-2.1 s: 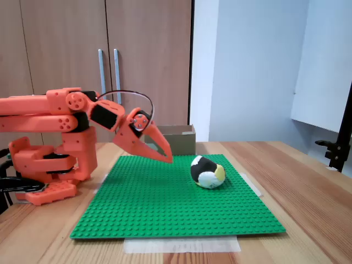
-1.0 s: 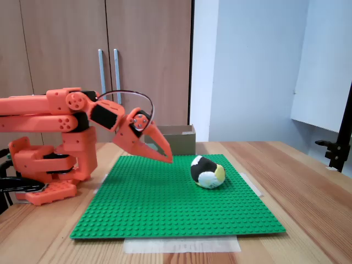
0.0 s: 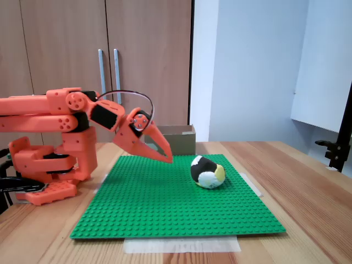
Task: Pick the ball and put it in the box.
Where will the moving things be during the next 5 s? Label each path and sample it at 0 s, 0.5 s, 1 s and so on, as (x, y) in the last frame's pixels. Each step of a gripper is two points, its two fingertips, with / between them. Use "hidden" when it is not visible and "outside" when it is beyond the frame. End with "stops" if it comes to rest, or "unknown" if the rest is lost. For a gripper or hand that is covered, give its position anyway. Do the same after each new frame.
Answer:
gripper: (169, 172)/(169, 172) (169, 172)/(169, 172) (169, 172)/(169, 172) (169, 172)/(169, 172) (169, 172)/(169, 172) (169, 172)/(169, 172) (169, 172)/(169, 172) (169, 172)/(169, 172) (170, 168)/(170, 168) (175, 153)/(175, 153) (186, 147)/(186, 147)

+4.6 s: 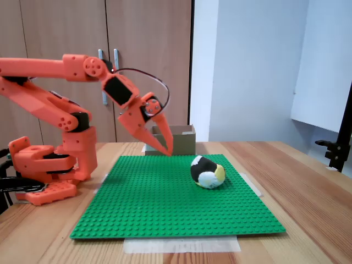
gripper: (177, 150)/(177, 150) (188, 147)/(188, 147) (197, 147)/(197, 147) (202, 150)/(202, 150) (203, 158)/(214, 155) (199, 166)/(230, 161) (206, 166)/(236, 160) (201, 173)/(230, 167) (201, 172)/(227, 166) (202, 173)/(221, 168) (202, 173)/(214, 170)

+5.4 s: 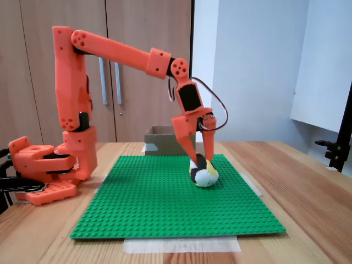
black, white and yellow soft ball: (203, 171) (200, 162) (200, 136) (193, 114) (177, 105) (168, 106) (168, 111) (168, 117) (171, 123) (173, 125) (172, 133)
gripper: (204, 168)/(207, 168) (205, 158)/(207, 157) (207, 132)/(210, 131) (196, 110)/(198, 109) (178, 101)/(180, 100) (169, 100)/(171, 99) (168, 99)/(169, 98) (170, 112)/(171, 111) (173, 119)/(174, 118) (174, 121)/(176, 120) (173, 124)/(178, 121)

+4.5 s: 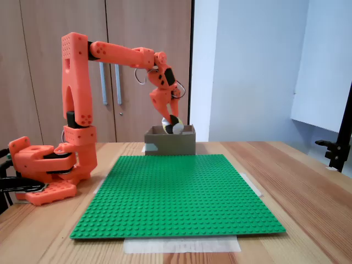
black, white and yellow soft ball: (173, 125) (172, 133) (172, 141) stops
gripper: (174, 121)/(176, 120) (173, 124)/(178, 121) (176, 107)/(176, 107) (184, 104)/(184, 104) (196, 114)/(196, 114) (179, 148)/(179, 148) (170, 168)/(170, 168) (169, 172)/(169, 172) stops

